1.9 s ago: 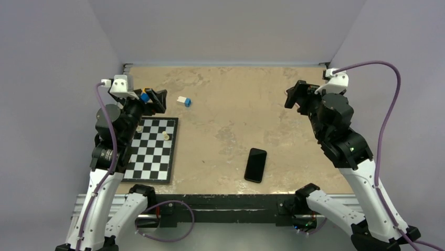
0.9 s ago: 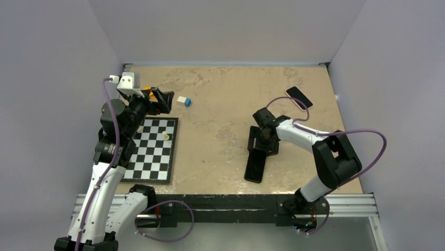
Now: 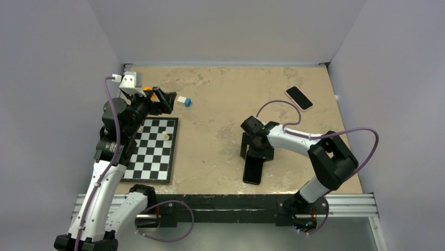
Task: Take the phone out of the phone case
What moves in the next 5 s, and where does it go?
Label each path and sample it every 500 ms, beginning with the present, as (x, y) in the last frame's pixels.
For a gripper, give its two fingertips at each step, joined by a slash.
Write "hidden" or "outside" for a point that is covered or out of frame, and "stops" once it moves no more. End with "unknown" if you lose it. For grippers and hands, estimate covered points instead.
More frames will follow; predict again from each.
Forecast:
black phone: (254, 168) (254, 168) (253, 153) (249, 126) (244, 119) (234, 122) (231, 123) (232, 123) (232, 126) (233, 129) (233, 129)
black phone case: (254, 168) (254, 168) (253, 153) (249, 126) (244, 119) (234, 122) (231, 123) (232, 123) (232, 126) (233, 129) (233, 129)
robot's left gripper: (154, 91)/(175, 92) (173, 93)/(190, 95) (203, 107)/(214, 108) (220, 114)/(229, 118) (230, 120)/(237, 124) (232, 125)/(236, 127) (233, 125)/(234, 126) (231, 124)/(233, 125) (236, 130)/(236, 130) stops
robot's right gripper: (245, 158)/(264, 160) (248, 158)/(263, 160) (247, 143)/(261, 145) (250, 119)/(265, 122) (241, 107)/(255, 110) (228, 113)/(242, 115) (227, 113)/(240, 115) (225, 111)/(240, 113) (248, 110)/(261, 104) (237, 130)/(239, 125) (235, 128)/(235, 124)

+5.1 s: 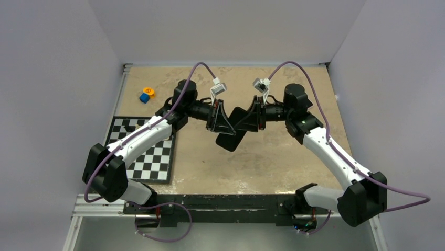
black phone: (234, 129) (241, 123) (241, 119) (241, 116) (242, 115) (239, 115) (236, 117) (237, 119) (232, 108) stops
black phone case: (234, 129) (241, 123) (241, 119) (241, 116) (242, 115) (239, 115) (236, 117) (237, 119) (232, 108) stops
robot's left gripper: (237, 132)/(236, 133) (236, 128)/(237, 132) (217, 131)/(222, 131) (225, 124)/(226, 125) (228, 127)/(227, 128) (225, 128)/(225, 130) (225, 134)/(225, 137) (228, 142)/(228, 144) (227, 139)/(226, 148) (218, 129)/(221, 139) (219, 130)/(222, 138)
robot's right gripper: (234, 127)/(235, 123) (242, 118)/(242, 117) (242, 114)/(243, 113) (242, 111)/(242, 111) (244, 110)/(244, 110) (240, 108)/(239, 107) (234, 110)/(234, 110) (231, 114)/(230, 115) (230, 98)/(230, 98) (232, 102)/(232, 101) (231, 102)/(231, 101)

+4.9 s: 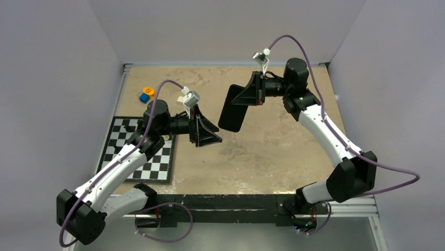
black phone: (233, 108) (232, 112) (229, 117) (229, 118) (230, 118) (227, 112) (224, 109) (226, 110) (232, 109) stops
black phone case: (233, 108) (232, 112) (229, 117) (229, 118) (230, 118) (227, 112) (224, 109) (226, 110) (232, 109) stops
robot's left gripper: (219, 130)/(222, 139) (223, 132)/(224, 133) (222, 139)/(222, 140) (222, 141)/(221, 143) (224, 141)/(223, 144) (220, 129)/(221, 139) (219, 130)/(220, 135) (222, 133)/(222, 135) (228, 132)/(227, 135) stops
robot's right gripper: (231, 102)/(231, 101) (229, 106)/(229, 105) (225, 111)/(225, 110) (224, 112)/(223, 112) (223, 112)/(222, 112) (217, 104)/(217, 103) (215, 100)/(216, 99) (217, 102)/(217, 102) (223, 103)/(222, 102) stops

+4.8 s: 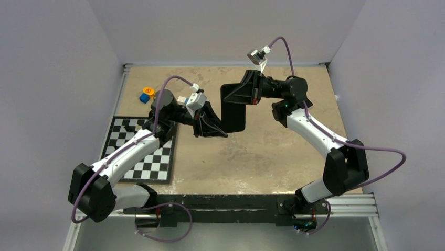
black phone: (233, 108) (234, 107) (233, 100) (232, 93) (231, 87) (228, 89) (239, 98) (240, 99) stops
black phone case: (233, 108) (234, 107) (233, 100) (232, 93) (231, 87) (228, 89) (239, 98) (240, 99) stops
robot's left gripper: (229, 129)/(228, 133) (231, 127)/(230, 130) (224, 112)/(225, 113) (226, 110)/(227, 112) (225, 102)/(226, 102) (220, 104)/(222, 104) (212, 130)/(215, 134) (228, 123)/(227, 122) stops
robot's right gripper: (223, 100)/(223, 100) (223, 99)/(222, 98) (223, 84)/(222, 84) (223, 82)/(222, 82) (222, 75)/(222, 75) (220, 76)/(220, 76) (233, 85)/(233, 85) (232, 86)/(232, 87) (230, 88)/(230, 88) stops

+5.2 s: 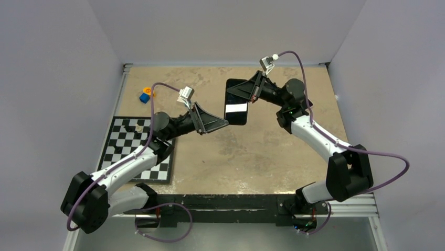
black phone: (236, 102) (236, 99) (236, 98) (236, 98) (235, 97) (234, 98) (233, 97) (233, 96) (233, 97) (230, 95) (221, 93)
black phone case: (236, 102) (236, 99) (236, 98) (236, 98) (235, 97) (234, 98) (233, 97) (233, 96) (233, 97) (230, 95) (221, 93)
robot's left gripper: (228, 123)/(228, 122) (228, 125)/(227, 124) (230, 122)/(229, 121) (231, 120)/(230, 118) (228, 123)/(227, 122) (229, 122)/(228, 120) (228, 120)/(228, 117) (227, 116)/(228, 114) (228, 113)/(229, 112) (233, 112)/(233, 112) (227, 108)/(227, 108)
robot's right gripper: (228, 89)/(228, 90) (228, 86)/(228, 87) (228, 86)/(228, 86) (228, 86)/(228, 86) (226, 85)/(226, 85) (225, 85)/(225, 86) (224, 85)/(224, 85) (225, 84)/(225, 84) (223, 87)/(223, 86) (223, 87)/(223, 87) (222, 107)/(226, 105)

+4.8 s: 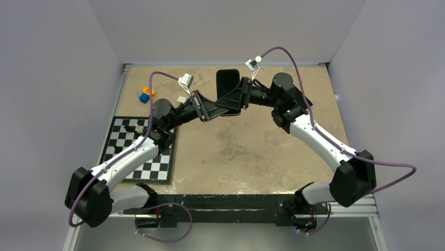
black phone: (228, 92) (212, 94) (209, 98) (210, 97) (210, 94) (212, 94) (215, 94) (221, 79) (220, 81) (219, 84) (219, 86)
black phone case: (228, 92) (212, 94) (209, 98) (210, 97) (210, 94) (232, 95) (266, 98) (266, 91) (263, 90) (260, 90) (258, 87)
robot's left gripper: (230, 108)/(230, 107) (215, 110)/(215, 109) (213, 112)/(213, 112) (214, 110)/(214, 110) (215, 110)/(215, 109) (215, 108)/(215, 108) (217, 104)/(217, 104) (223, 84)/(223, 84) (220, 93)/(221, 92) (219, 92)/(220, 92) (213, 94)/(218, 91)
robot's right gripper: (216, 102)/(220, 100) (236, 116)/(240, 112) (228, 118)/(229, 116) (224, 117)/(224, 116) (222, 114)/(222, 113) (222, 88)/(223, 88) (267, 109)/(268, 109) (270, 103)/(270, 103) (267, 100)/(268, 100) (265, 100)/(266, 100) (264, 97)/(265, 97)

